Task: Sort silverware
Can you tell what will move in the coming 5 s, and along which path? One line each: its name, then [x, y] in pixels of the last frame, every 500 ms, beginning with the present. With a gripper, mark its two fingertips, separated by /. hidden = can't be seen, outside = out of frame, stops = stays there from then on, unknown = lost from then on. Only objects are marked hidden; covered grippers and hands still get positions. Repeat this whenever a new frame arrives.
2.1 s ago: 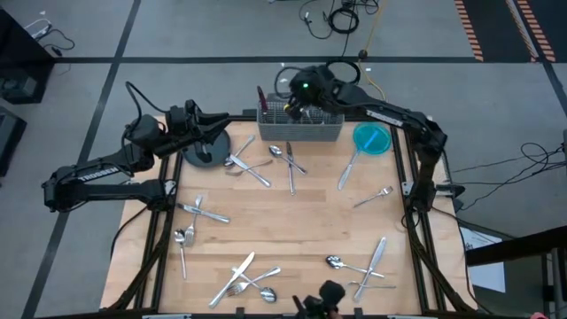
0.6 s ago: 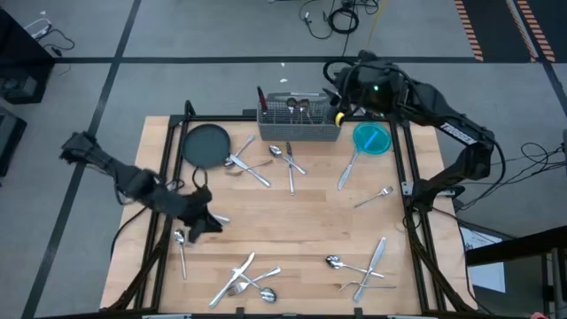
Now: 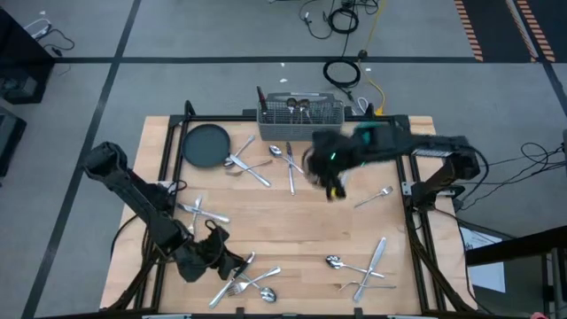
silver fork: [252, 282] [252, 282] [252, 282] [252, 282] [252, 282] [252, 282] [251, 280] [253, 270] [258, 256] [262, 243] [296, 157]
silver table knife: [232, 279] [232, 279] [232, 279] [232, 279] [232, 279] [232, 279] [229, 277] [225, 274] [221, 271] [217, 269] [217, 269]
robot's left gripper: [244, 262]/[246, 264] [237, 261]/[237, 265] [230, 268]/[230, 273] [229, 269]/[228, 275] [229, 265]/[229, 271] [229, 265]/[229, 271] [229, 262]/[229, 268] [229, 262]/[229, 268] [229, 259]/[229, 265] [225, 245]/[226, 250] [222, 235]/[223, 241]
robot's right gripper: [310, 182]/[307, 167] [283, 247]/[277, 233] [260, 281]/[254, 268] [252, 286]/[247, 273] [257, 279]/[253, 268] [259, 282]/[256, 274] [263, 277]/[261, 272] [263, 275]/[263, 274] [257, 268]/[257, 268] [251, 235]/[251, 235] [294, 162]/[294, 162]

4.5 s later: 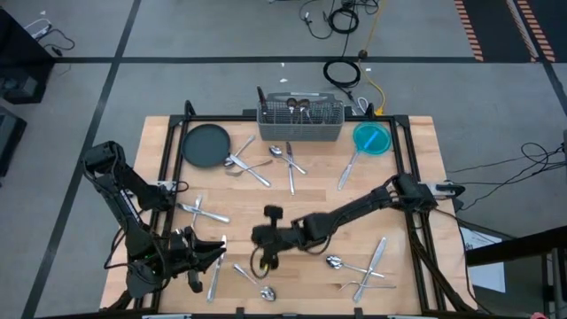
silver fork: [262, 243] [296, 157] [313, 109] [312, 105] [307, 111] stops
robot's left gripper: [225, 245]/[226, 250] [222, 235]/[223, 241] [231, 217]/[235, 222] [269, 149]/[272, 153] [298, 118]/[299, 121] [307, 114]/[307, 117] [306, 114]/[307, 117] [304, 109]/[304, 111] [308, 115]/[308, 118] [306, 109]/[306, 111] [304, 105]/[303, 108]
robot's right gripper: [251, 235]/[251, 235] [294, 162]/[294, 162] [316, 114]/[316, 114] [309, 123]/[309, 123] [308, 126]/[308, 126] [309, 123]/[309, 123] [308, 124]/[308, 124] [310, 123]/[310, 123] [309, 123]/[309, 123] [311, 123]/[311, 123] [312, 117]/[312, 117]

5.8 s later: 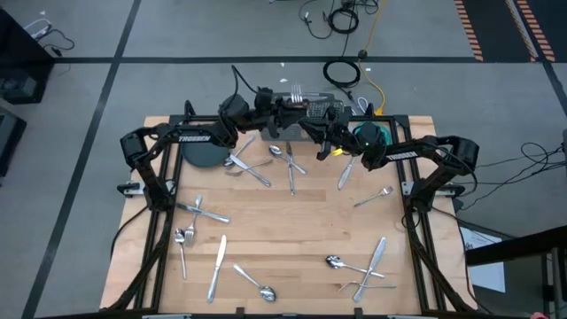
silver fork: [299, 106] [296, 101] [294, 97] [307, 104] [310, 107] [309, 108] [307, 110] stops
robot's left gripper: [306, 109]/[306, 111] [304, 101]/[304, 101] [298, 92]/[299, 93] [314, 104]/[315, 104] [315, 97]/[316, 97] [315, 109]/[316, 110] [315, 112]/[319, 115] [316, 107]/[319, 111] [260, 179]/[262, 185] [230, 205]/[234, 209] [210, 189]/[212, 194]
robot's right gripper: [301, 122]/[301, 122] [304, 115]/[304, 114] [314, 102]/[315, 98] [338, 89]/[342, 86] [359, 91]/[362, 88] [358, 94]/[361, 90] [357, 95]/[360, 91] [354, 100]/[357, 96] [337, 145]/[338, 141] [301, 183]/[301, 177] [239, 206]/[239, 193]

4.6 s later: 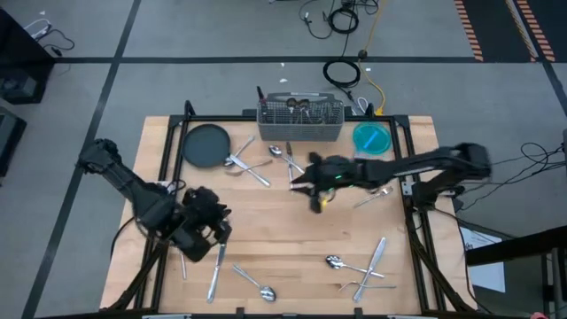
robot's left gripper: [227, 205]/[231, 209] [203, 183]/[205, 189] [195, 177]/[197, 183] [195, 177]/[197, 183] [195, 177]/[197, 183] [195, 177]/[197, 183] [196, 177]/[198, 184] [196, 196]/[196, 197] [202, 207]/[203, 209] [207, 217]/[209, 223] [211, 217]/[211, 224]
robot's right gripper: [289, 189]/[289, 184] [230, 207]/[229, 193] [210, 217]/[210, 203] [213, 218]/[215, 206] [219, 221]/[222, 210] [228, 218]/[228, 218] [226, 218]/[226, 218] [225, 218]/[225, 218] [225, 219]/[225, 219] [224, 226]/[225, 223] [228, 234]/[228, 226]

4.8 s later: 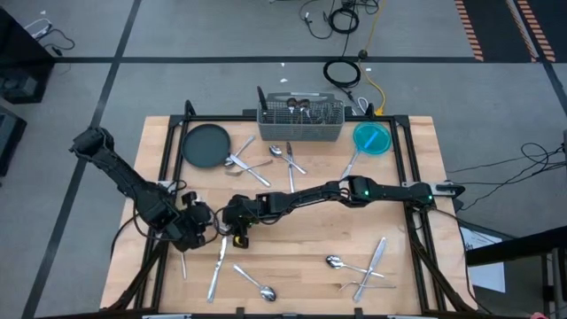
robot's right gripper: [226, 233]/[226, 226] [228, 235]/[228, 227] [228, 234]/[227, 226] [229, 233]/[228, 224] [228, 219]/[228, 210] [232, 217]/[231, 209] [233, 224]/[232, 216] [233, 225]/[232, 217] [233, 227]/[232, 219] [233, 227]/[231, 219] [229, 219]/[228, 210]

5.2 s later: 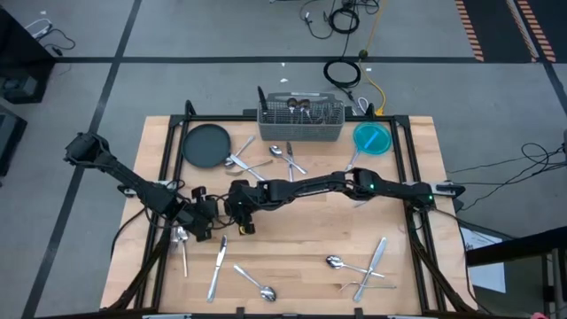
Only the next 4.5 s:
silver table knife: [206, 208] [206, 210] [207, 211] [212, 209] [224, 190] [237, 151] [262, 130] [289, 128] [287, 133] [282, 144]
robot's left gripper: [215, 215]/[215, 215] [216, 214]/[216, 214] [222, 207]/[223, 210] [214, 184]/[215, 187] [210, 176]/[212, 179] [210, 163]/[212, 166] stops
robot's right gripper: [229, 217]/[229, 209] [235, 214]/[235, 213] [236, 212]/[236, 212] [241, 211]/[241, 211] [244, 200]/[244, 200] [242, 156]/[242, 156] [258, 109]/[258, 109] [301, 104]/[301, 104] [301, 91]/[301, 91] [285, 100]/[285, 100]

